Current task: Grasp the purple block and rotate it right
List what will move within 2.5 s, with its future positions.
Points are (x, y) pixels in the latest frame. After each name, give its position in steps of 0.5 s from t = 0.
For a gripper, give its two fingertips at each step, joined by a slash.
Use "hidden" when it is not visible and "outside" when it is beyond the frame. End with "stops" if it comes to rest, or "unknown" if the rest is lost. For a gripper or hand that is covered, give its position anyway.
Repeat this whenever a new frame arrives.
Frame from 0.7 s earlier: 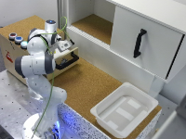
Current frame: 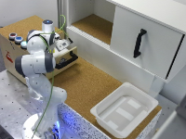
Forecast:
gripper: (52, 52)/(50, 53) (56, 50)/(52, 51) (60, 49)/(56, 48) (58, 50)/(55, 48) (56, 53)/(54, 51) (58, 52)/(54, 49)

